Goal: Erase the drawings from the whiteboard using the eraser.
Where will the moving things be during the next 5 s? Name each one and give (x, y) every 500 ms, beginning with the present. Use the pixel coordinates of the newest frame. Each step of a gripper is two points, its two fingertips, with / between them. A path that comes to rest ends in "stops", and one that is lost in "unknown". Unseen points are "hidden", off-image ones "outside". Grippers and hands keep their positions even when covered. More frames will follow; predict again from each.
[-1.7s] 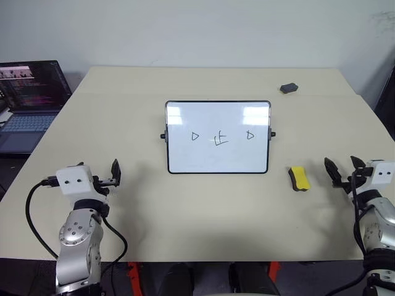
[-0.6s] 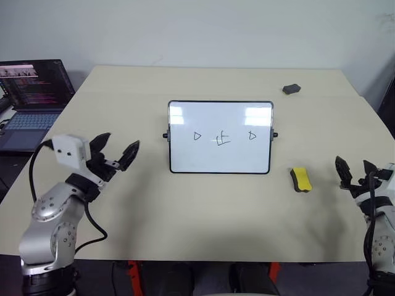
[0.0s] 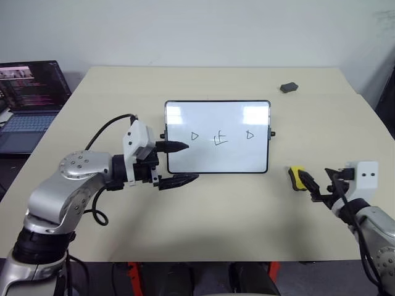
yellow and black eraser: (299, 179) (299, 179) (299, 179) (300, 178) (304, 176) (290, 144) (264, 123) (249, 142) (246, 153) (245, 150) (252, 151)
left gripper: (189, 146)/(199, 176) (197, 153)/(205, 183) (206, 159)/(211, 190) (208, 160)/(213, 192) (200, 151)/(210, 179) (191, 145)/(206, 168) (189, 142)/(206, 165) (191, 140)/(208, 163) (192, 140)/(209, 163) (192, 141)/(210, 163) (175, 145)/(195, 162)
right gripper: (298, 170)/(325, 168) (292, 169)/(318, 168) (286, 169)/(312, 168) (289, 170)/(308, 168) (294, 168)/(310, 167) (279, 137)/(296, 136) (253, 117)/(269, 115) (240, 138)/(253, 133) (236, 150)/(248, 144) (235, 147)/(247, 142) (241, 146)/(254, 141)

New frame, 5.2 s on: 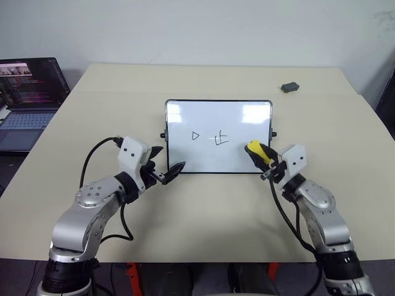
yellow and black eraser: (257, 153) (252, 146) (239, 149) (225, 153) (228, 115) (218, 151) (231, 107) (229, 120) (236, 132) (244, 162) (231, 147)
left gripper: (164, 147)/(185, 162) (150, 144)/(175, 157) (148, 143)/(173, 155) (150, 141)/(174, 154) (149, 142)/(173, 155) (149, 144)/(173, 158) (152, 146)/(175, 160) (152, 147)/(175, 160) (151, 147)/(174, 160) (144, 146)/(169, 157) (136, 147)/(161, 158)
right gripper: (245, 147)/(260, 143) (239, 143)/(253, 137) (229, 147)/(240, 140) (217, 154)/(225, 145) (218, 113)/(229, 105) (210, 154)/(217, 144) (220, 106)/(232, 97) (219, 120)/(230, 111) (224, 129)/(237, 123) (230, 158)/(244, 152) (218, 146)/(230, 137)

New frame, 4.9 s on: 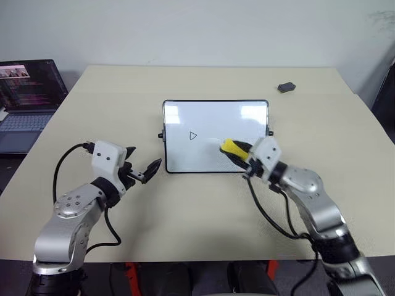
yellow and black eraser: (234, 150) (219, 134) (204, 117) (195, 122) (192, 146) (201, 131) (202, 129) (203, 140) (252, 153) (286, 168) (298, 175)
left gripper: (136, 147)/(161, 158) (137, 147)/(163, 158) (139, 146)/(164, 158) (141, 146)/(165, 158) (141, 144)/(165, 157) (144, 145)/(169, 158) (144, 145)/(169, 158) (151, 145)/(175, 160) (181, 142)/(199, 163) (224, 157)/(231, 187) (243, 164)/(246, 197)
right gripper: (220, 149)/(233, 141) (207, 134)/(218, 124) (194, 119)/(204, 108) (188, 125)/(195, 114) (185, 150)/(191, 139) (193, 134)/(201, 124) (194, 132)/(202, 121) (194, 143)/(202, 133) (241, 151)/(255, 145) (276, 163)/(292, 160) (286, 168)/(306, 166)

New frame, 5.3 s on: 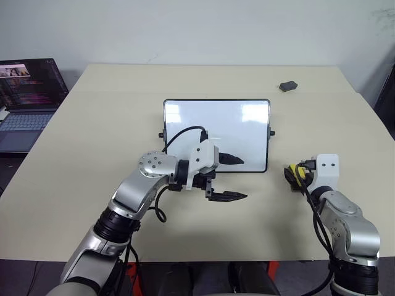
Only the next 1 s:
left gripper: (244, 163)/(248, 195) (176, 157)/(193, 174) (109, 151)/(140, 152)
right gripper: (285, 168)/(308, 165) (308, 160)/(337, 159) (334, 152)/(364, 154)

